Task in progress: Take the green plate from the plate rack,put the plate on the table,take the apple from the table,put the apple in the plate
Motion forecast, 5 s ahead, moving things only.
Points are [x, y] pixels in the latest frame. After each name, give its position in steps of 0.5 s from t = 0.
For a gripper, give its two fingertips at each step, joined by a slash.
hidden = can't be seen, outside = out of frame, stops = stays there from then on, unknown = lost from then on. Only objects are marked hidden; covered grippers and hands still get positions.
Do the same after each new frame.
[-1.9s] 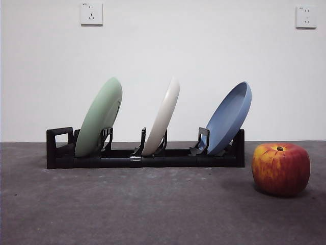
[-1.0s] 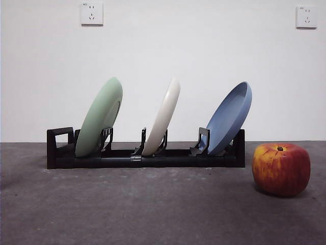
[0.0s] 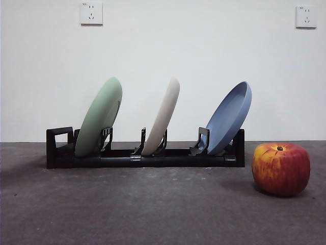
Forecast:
green plate: [99, 117] [99, 117] [99, 117] [99, 117] [98, 116] [106, 65] hidden hidden hidden [106, 157] [120, 173]
left gripper: outside outside [85, 40]/[117, 24] [101, 86]/[133, 79] [111, 86]/[118, 85] [122, 43]/[127, 42] outside outside outside [149, 140]/[154, 146] [164, 169]/[169, 175]

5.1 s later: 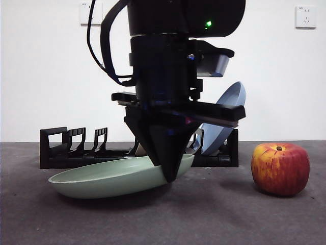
green plate: [121, 177] [128, 187] stops
red and yellow apple: [281, 169] [281, 169] [281, 169] [281, 169] [281, 169] [274, 168] [260, 139] [135, 30] [131, 144] [131, 166] [131, 166]
left gripper: [166, 176]/[171, 182] [164, 181]/[196, 194] outside outside outside outside outside outside outside outside outside
right gripper: outside outside outside outside [282, 115]/[325, 117] [239, 163]/[300, 160] [239, 131]/[283, 126] [126, 18]/[160, 33] [110, 136]/[154, 131] [109, 159]/[154, 151] [109, 162]/[161, 154]

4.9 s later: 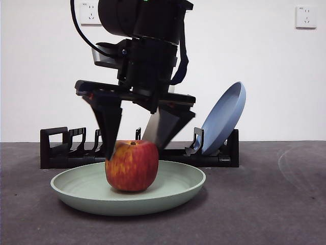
right gripper: [108, 160]/[157, 152] [112, 163]/[170, 156] [143, 75]/[198, 80] outside outside outside outside outside outside outside outside

